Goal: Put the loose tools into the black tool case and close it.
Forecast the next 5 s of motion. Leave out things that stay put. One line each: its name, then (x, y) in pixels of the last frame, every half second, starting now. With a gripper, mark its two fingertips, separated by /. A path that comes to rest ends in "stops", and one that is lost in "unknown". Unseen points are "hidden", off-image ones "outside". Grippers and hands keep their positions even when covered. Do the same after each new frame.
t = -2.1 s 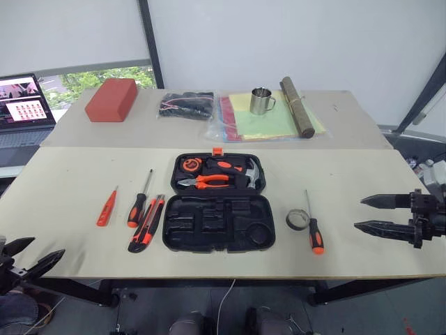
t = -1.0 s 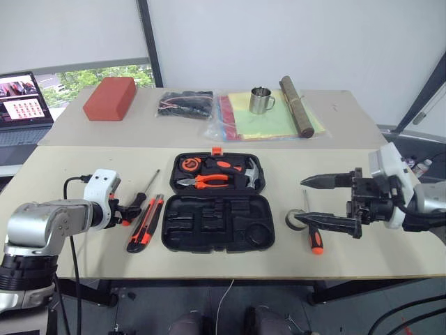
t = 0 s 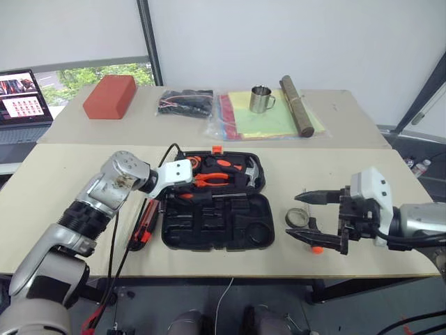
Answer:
black and orange flathead screwdriver: (314, 226) (314, 226) (314, 226) (314, 226) (313, 224) (299, 197) (275, 190) (249, 200) (224, 209) stops
left gripper: (197, 195)/(196, 201) (203, 194)/(201, 202) (209, 195)/(206, 202) (212, 196)/(210, 201) (220, 184)/(217, 205) (200, 190)/(195, 221) (186, 196)/(182, 228) (184, 196)/(180, 228) (181, 197)/(179, 228) (127, 210)/(141, 231) (103, 212)/(118, 222)
right gripper: (294, 198)/(285, 231) (295, 197)/(285, 229) (295, 195)/(284, 226) (305, 197)/(290, 224) (323, 224)/(300, 231) (310, 203)/(295, 207) (284, 191)/(276, 198) (255, 198)/(250, 205) (228, 204)/(225, 211) (232, 192)/(228, 206) (236, 185)/(230, 208)

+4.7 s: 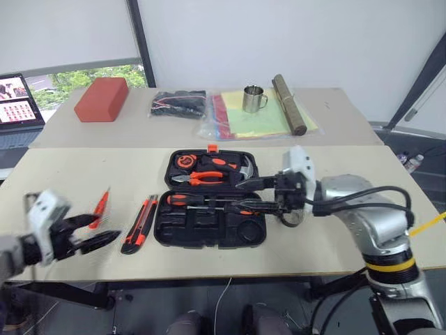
orange voltage tester pen: (100, 209) (101, 209) (104, 207) (168, 208) (193, 210) (193, 211) (193, 212) (193, 212) stops
left gripper: (100, 216)/(121, 232) (104, 209)/(116, 218) (106, 204)/(110, 207) (168, 205)/(167, 211) (196, 206)/(192, 216) (198, 202)/(195, 209) (198, 203)/(197, 207) (199, 208)/(198, 212) (196, 207)/(194, 211) stops
right gripper: (235, 186)/(231, 204) (236, 185)/(229, 210) (242, 188)/(234, 219) (252, 200)/(243, 232) (259, 205)/(248, 236) stops

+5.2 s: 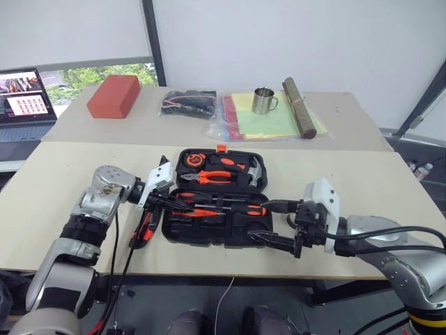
orange and black utility knife: (146, 221) (146, 221) (141, 225) (140, 218) (135, 212) (156, 186) (198, 227) (202, 230) (205, 230) (208, 228) (208, 227)
left gripper: (194, 208)/(192, 211) (199, 205)/(198, 209) (159, 198)/(167, 214) (133, 206)/(146, 220) (136, 205)/(145, 212) (160, 178)/(164, 191) (206, 213)/(203, 236) (207, 215)/(204, 241) (192, 225)/(189, 236) (191, 225)/(188, 230) (197, 217)/(195, 221)
right gripper: (260, 204)/(247, 232) (260, 204)/(247, 231) (250, 200)/(242, 228) (248, 200)/(240, 230) (249, 201)/(240, 232) (257, 216)/(250, 250) (260, 215)/(252, 248) (262, 214)/(252, 246) (264, 213)/(252, 244) (266, 210)/(253, 240) (266, 210)/(253, 239)

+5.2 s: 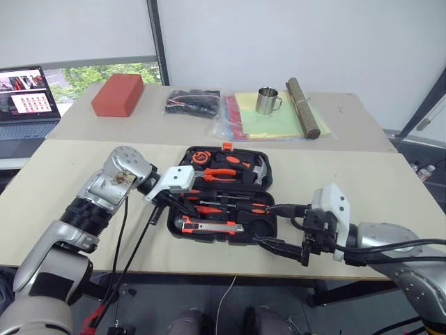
black tool case: (223, 197) (223, 197) (223, 197) (223, 197) (223, 197) (223, 197) (223, 197) (223, 197) (221, 198) (221, 202) (223, 213)
black and orange Phillips screwdriver: (213, 197) (213, 197) (213, 197) (213, 197) (213, 197) (213, 197) (213, 197) (213, 197) (211, 198) (210, 203) (210, 214)
black and orange flathead screwdriver: (238, 207) (238, 207) (238, 207) (238, 207) (238, 207) (238, 207) (238, 207) (238, 207) (236, 208) (236, 213) (239, 223)
orange voltage tester pen: (203, 210) (203, 210) (203, 210) (203, 210) (203, 210) (203, 210) (202, 211) (201, 211) (199, 212) (199, 217) (200, 229)
orange and black utility knife: (208, 227) (208, 227) (209, 227) (210, 228) (209, 228) (209, 228) (208, 229) (208, 229) (206, 229) (206, 235) (208, 248)
roll of black tape: (302, 220) (302, 220) (302, 220) (302, 220) (302, 220) (302, 220) (281, 225) (264, 230) (260, 231) (260, 237) (264, 249)
left gripper: (200, 214)/(198, 218) (204, 221)/(202, 224) (210, 219)/(208, 222) (215, 209)/(214, 220) (220, 185)/(220, 211) (223, 195)/(215, 228) (218, 198)/(211, 232) (215, 200)/(207, 235) (179, 193)/(177, 210) (160, 198)/(162, 204) (168, 222)/(167, 227)
right gripper: (266, 209)/(253, 239) (267, 210)/(253, 239) (268, 211)/(254, 240) (285, 214)/(270, 240) (316, 218)/(299, 240) (295, 215)/(282, 230) (275, 226)/(266, 237) (259, 234)/(251, 248) (280, 214)/(276, 221) (289, 209)/(288, 212) (279, 228)/(279, 232)

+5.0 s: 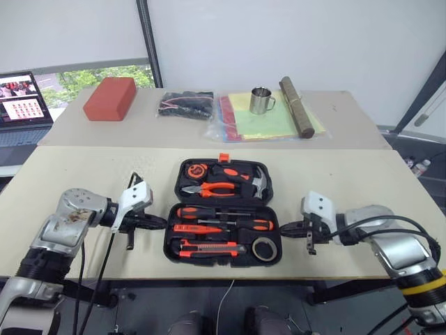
black tool case: (223, 213) (223, 219) (223, 218) (225, 213) (234, 190) (236, 191) (241, 200) (246, 210) (250, 216) stops
black and orange Phillips screwdriver: (210, 214) (210, 219) (210, 218) (212, 215) (220, 200) (220, 190) hidden hidden hidden hidden hidden
black and orange flathead screwdriver: (239, 223) (239, 229) (239, 228) (241, 224) (248, 206) (247, 195) hidden hidden hidden hidden hidden
orange voltage tester pen: (200, 229) (199, 236) (199, 235) (202, 232) (212, 214) (212, 197) hidden hidden hidden hidden hidden
orange and black utility knife: (208, 248) (208, 256) (208, 255) (211, 251) (223, 230) (220, 204) hidden hidden hidden hidden hidden
roll of black tape: (264, 249) (265, 255) (265, 255) (267, 250) (276, 226) (274, 204) hidden hidden hidden hidden hidden
left gripper: (168, 222)/(167, 227) (153, 210)/(158, 219) (163, 189)/(167, 197) (181, 176)/(180, 180) (183, 161)/(182, 166) (181, 175)/(184, 180) (189, 186)/(190, 191) (197, 197)/(196, 201) (208, 191)/(209, 195) (228, 199)/(227, 203) (244, 205)/(242, 209)
right gripper: (279, 228)/(279, 232) (295, 218)/(289, 229) (284, 194)/(279, 204) (268, 175)/(269, 180) (280, 158)/(281, 163) (293, 181)/(288, 186) (294, 198)/(290, 201) (295, 214)/(293, 217) (294, 232)/(293, 234) (288, 235)/(287, 238) (280, 239)/(279, 242)

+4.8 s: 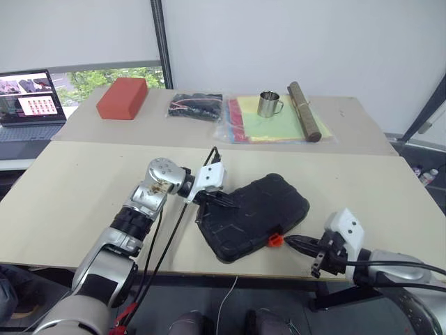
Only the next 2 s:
black tool case: (252, 217) (251, 216) (244, 213) stops
left gripper: (240, 204)/(238, 207) (250, 207)/(248, 211) (249, 207)/(246, 211) (215, 202)/(213, 212) (168, 195)/(169, 215)
right gripper: (284, 237)/(284, 240) (274, 241)/(272, 245) (273, 234)/(272, 237) (293, 221)/(288, 232) (325, 213)/(316, 237)

